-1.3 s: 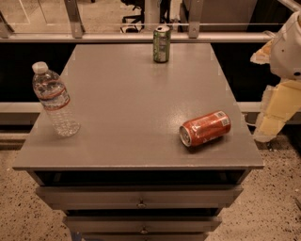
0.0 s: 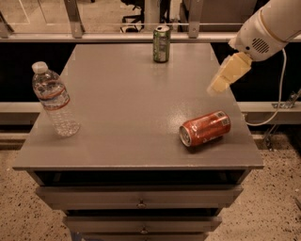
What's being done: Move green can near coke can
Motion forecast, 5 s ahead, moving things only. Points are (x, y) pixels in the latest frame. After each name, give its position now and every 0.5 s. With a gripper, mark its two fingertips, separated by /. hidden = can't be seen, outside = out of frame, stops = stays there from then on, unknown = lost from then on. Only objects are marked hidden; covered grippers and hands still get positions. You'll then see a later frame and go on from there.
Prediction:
green soda can: (162, 44) (162, 44) (162, 44) (162, 44) (162, 44) (162, 44) (162, 44) (164, 42) (166, 41) (177, 53) (188, 64)
robot gripper with yellow fingers: (211, 93)/(213, 83) (196, 82)/(202, 71) (183, 70)/(192, 59) (171, 56)/(181, 47) (159, 43)/(171, 35) (152, 42)/(164, 32) (148, 42)/(159, 31) (153, 39)/(161, 31) (157, 38)/(163, 31) (168, 49)/(174, 41) (180, 61)/(186, 51)

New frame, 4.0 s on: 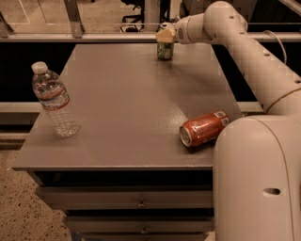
green soda can: (166, 41) (177, 53) (188, 64) (202, 73) (221, 79) (233, 83) (231, 85) (229, 87) (230, 93) (232, 100) (232, 103)
robot gripper with yellow fingers: (157, 38)/(163, 31) (168, 49)/(174, 41) (180, 61)/(186, 51) (194, 70)/(199, 60) (213, 76)/(217, 66) (225, 81)/(229, 71) (223, 83)/(227, 72) (222, 85)/(225, 74) (223, 91)/(227, 81) (227, 101)/(230, 90) (228, 104)/(231, 93)

